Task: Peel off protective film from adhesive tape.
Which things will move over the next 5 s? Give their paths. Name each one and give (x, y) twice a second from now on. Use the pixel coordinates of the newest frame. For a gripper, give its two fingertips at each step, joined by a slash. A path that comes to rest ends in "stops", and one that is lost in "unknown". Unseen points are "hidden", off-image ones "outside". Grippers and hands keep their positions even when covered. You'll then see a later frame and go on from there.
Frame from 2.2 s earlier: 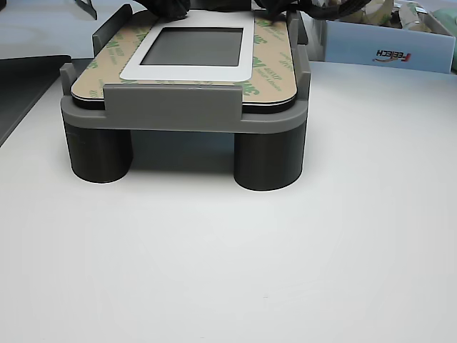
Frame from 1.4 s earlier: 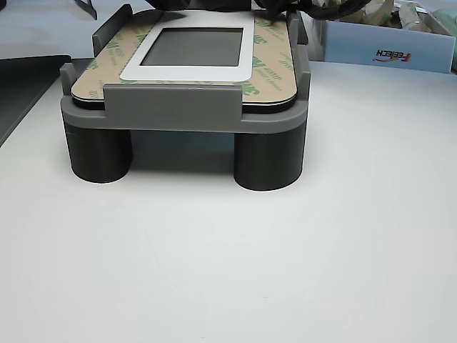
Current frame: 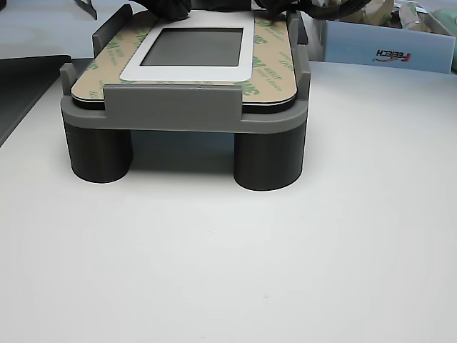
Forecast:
left gripper: (181, 19)/(189, 14) (180, 16)/(188, 10) (180, 12)/(187, 7) (180, 11)/(188, 6) (181, 13)/(190, 8) (183, 16)/(191, 10) (179, 19)/(187, 13) (176, 19)/(184, 13) (173, 17)/(181, 12) (171, 15)/(179, 10) (169, 15)/(177, 10)

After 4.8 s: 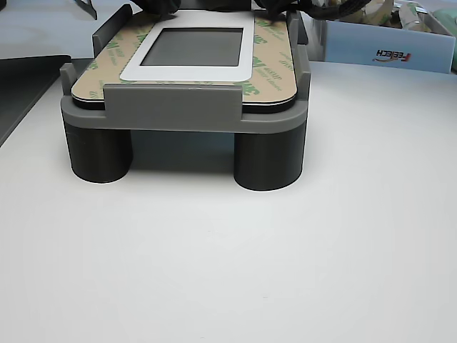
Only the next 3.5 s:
left gripper: (170, 14)/(178, 9) (168, 17)/(176, 11) (167, 19)/(175, 13) (169, 20)/(177, 14) (172, 22)/(181, 15) (172, 24)/(181, 17) outside outside

